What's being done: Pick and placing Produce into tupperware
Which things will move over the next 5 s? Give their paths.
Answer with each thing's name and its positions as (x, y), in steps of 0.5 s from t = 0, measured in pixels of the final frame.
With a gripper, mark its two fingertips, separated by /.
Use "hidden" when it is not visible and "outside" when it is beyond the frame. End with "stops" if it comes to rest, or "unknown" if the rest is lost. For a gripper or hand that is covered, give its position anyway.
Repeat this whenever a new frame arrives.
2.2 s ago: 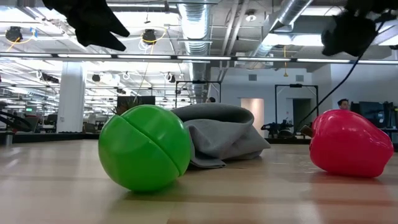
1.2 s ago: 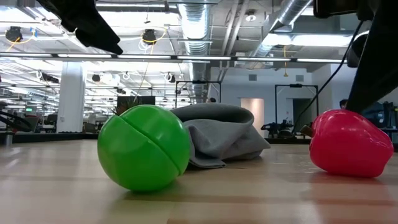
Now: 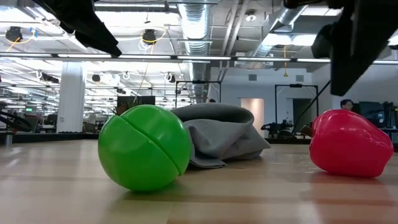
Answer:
robot's right gripper: (360, 63)/(336, 96) (355, 84)/(341, 105) (335, 77)/(329, 102) (296, 71)/(295, 91) (275, 78)/(282, 96) (291, 85)/(298, 101) (341, 50)/(314, 87) (349, 76)/(320, 99) (359, 124)/(325, 132) (353, 146)/(324, 144) (349, 149)/(323, 144)

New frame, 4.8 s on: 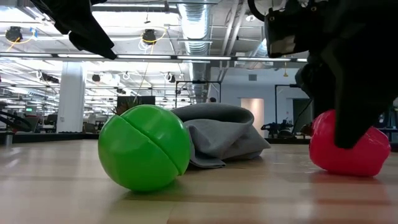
red toy bell pepper: (348, 143) (345, 142) (344, 142) (345, 142) (345, 142) (345, 139) (339, 120) (316, 74) (291, 44) (270, 41) (259, 52)
robot's right gripper: (345, 146)/(321, 143) (354, 159)/(330, 151) (357, 182)/(333, 166) (353, 180)/(332, 166) (345, 175)/(331, 165) (345, 175)/(331, 165) (348, 157)/(334, 152) (303, 89)/(304, 100) (274, 50)/(283, 65) (250, 49)/(266, 60) (238, 59)/(256, 64)

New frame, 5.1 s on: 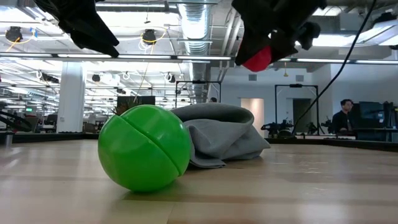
red toy bell pepper: (256, 54) (256, 60) (248, 72) (233, 90) (230, 103) (233, 107) (234, 108) (235, 109) (235, 110) hidden hidden
robot's left gripper: (119, 55)/(118, 44) (119, 55)/(118, 44) (120, 53)/(121, 40) (122, 51)/(124, 36) stops
robot's right gripper: (239, 63)/(257, 67) (238, 64)/(255, 72) (236, 71)/(249, 82) (219, 88)/(230, 99) (214, 101)/(225, 111) (216, 103)/(227, 113) (216, 106)/(227, 115) (217, 108)/(228, 117) (217, 107)/(227, 117) (216, 107)/(228, 117) (214, 105)/(226, 115)

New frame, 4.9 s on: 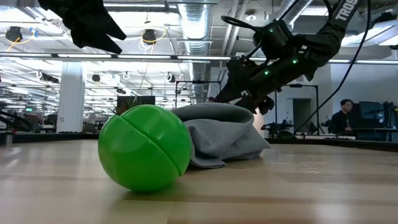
robot's left gripper: (122, 51)/(125, 38) (122, 52)/(125, 38) (121, 53)/(124, 40) (121, 53)/(124, 40) (120, 53)/(123, 41) (125, 62)/(126, 43) (148, 47)/outside (158, 57)/(118, 3) (162, 71)/(100, 48) (165, 100)/(97, 114) (181, 107)/(112, 121)
robot's right gripper: (214, 103)/(226, 113) (212, 103)/(225, 112) (208, 99)/(221, 107) (202, 88)/(215, 96) (224, 46)/(232, 57) (277, 38)/(279, 54) (367, 37)/(354, 58) (396, 42)/(373, 64) outside outside outside

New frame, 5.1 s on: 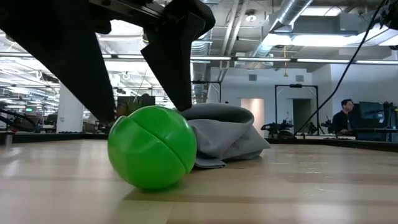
green toy pear: (152, 148) (151, 148) (151, 148) (151, 148) (151, 148) (153, 148) (163, 147) (142, 147) (151, 148) (152, 147) (171, 126)
robot's left gripper: (182, 108)/(109, 120) (186, 106)/(112, 116) (179, 107)/(107, 113) (177, 101)/(97, 103) (175, 109)/(109, 123) (183, 120)/(111, 144) (195, 130)/(127, 163) (201, 155)/(131, 202) (194, 156)/(137, 200) (188, 161)/(153, 191) (191, 148)/(161, 174)
robot's right gripper: outside outside/(379, 45) outside/(350, 9) outside/(300, 20) (293, 25)/(280, 46) (286, 35)/(277, 53) (284, 39)/(276, 56) (283, 47)/(276, 64) (279, 53)/(272, 69) stops

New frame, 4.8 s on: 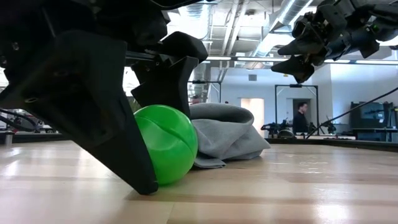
green toy pear: (157, 145) (192, 96) (213, 79) (228, 61) (222, 36) (208, 0) (197, 0) (185, 0) hidden hidden (206, 0)
robot's left gripper: (189, 158)/(156, 189) (214, 114)/(199, 128) (228, 98)/(232, 96) (238, 78)/(258, 68) (229, 53)/(250, 42) (211, 11)/outside (202, 9)/(219, 1) outside outside outside outside
robot's right gripper: (279, 52)/(272, 69) (279, 52)/(272, 69) (280, 51)/(273, 68) (281, 49)/(273, 67) (283, 48)/(274, 67) (283, 48)/(274, 67) (284, 46)/(275, 66) (285, 43)/(275, 64) (281, 39)/(272, 60) stops

